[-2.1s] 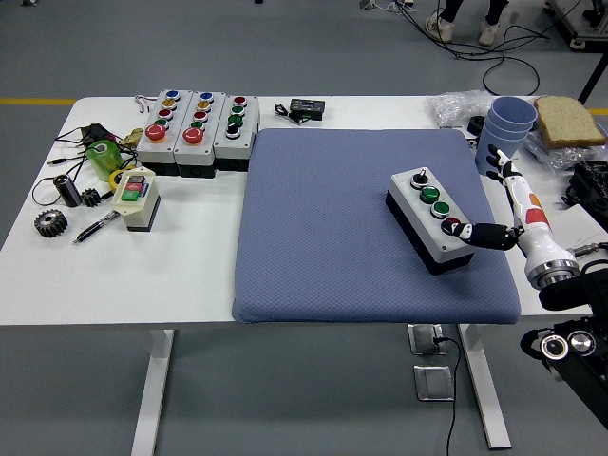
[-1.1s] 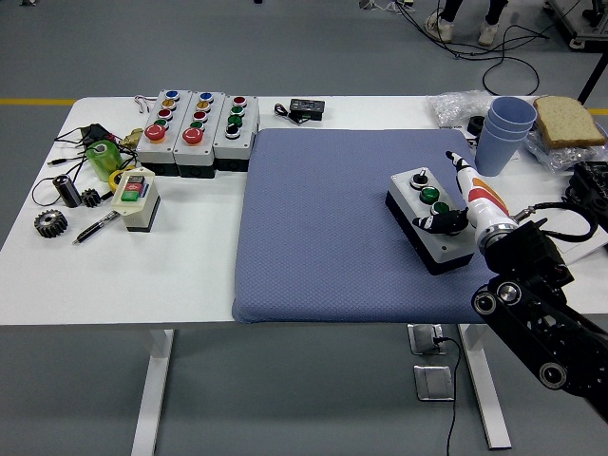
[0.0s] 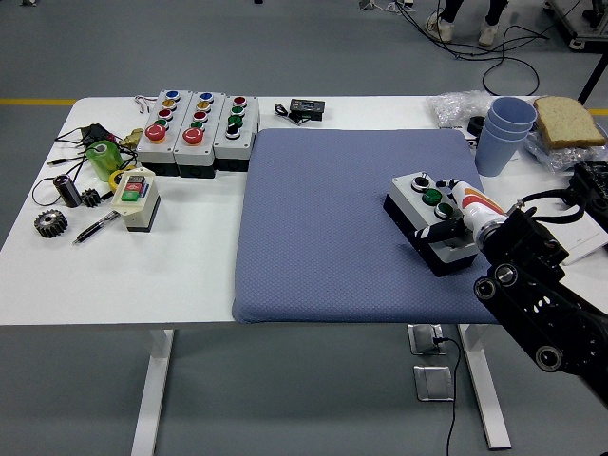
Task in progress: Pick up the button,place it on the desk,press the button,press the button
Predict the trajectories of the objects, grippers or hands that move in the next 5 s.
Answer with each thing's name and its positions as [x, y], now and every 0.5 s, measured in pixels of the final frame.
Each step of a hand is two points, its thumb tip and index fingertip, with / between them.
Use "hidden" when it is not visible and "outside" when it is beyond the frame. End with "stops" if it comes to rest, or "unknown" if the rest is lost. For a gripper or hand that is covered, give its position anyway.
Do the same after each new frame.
grey four-button control box: [431, 223] [432, 224] [433, 225] [431, 217] [403, 222] [358, 240] [347, 243] [350, 240] [357, 237] [356, 242] [355, 243]
white and black robot hand: [413, 237]/[438, 183] [416, 240]/[441, 188] [420, 240]/[443, 190] [420, 234]/[437, 181] [398, 244]/[398, 187] [362, 265]/[340, 206] [351, 269]/[325, 209] [354, 266]/[329, 207] [361, 263]/[337, 204] [360, 267]/[338, 209] [359, 269]/[336, 211]

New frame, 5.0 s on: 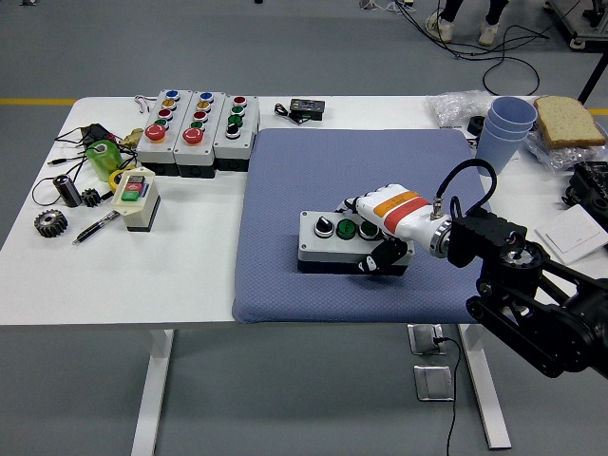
white and black robot hand: [359, 269]/[336, 211] [355, 271]/[333, 211] [351, 270]/[329, 205] [356, 237]/[348, 157] [375, 225]/[375, 156] [386, 240]/[389, 196] [379, 261]/[380, 219] [381, 269]/[382, 227] [381, 269]/[383, 227] [368, 257]/[372, 220] [360, 263]/[363, 225]

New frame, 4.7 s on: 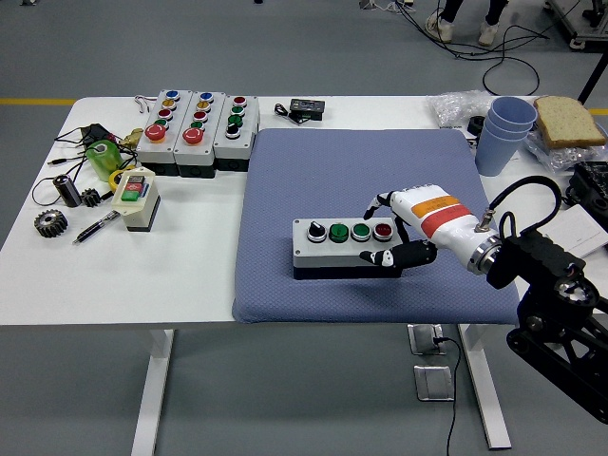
white and black robot hand: [361, 255]/[366, 218] [359, 268]/[362, 230] [354, 242]/[365, 207] [414, 168]/[425, 132] [513, 154]/[505, 124] [560, 170]/[538, 137] [560, 182]/[536, 146] [549, 187]/[525, 155] [533, 193]/[506, 163] [536, 190]/[509, 160] [537, 191]/[510, 159]

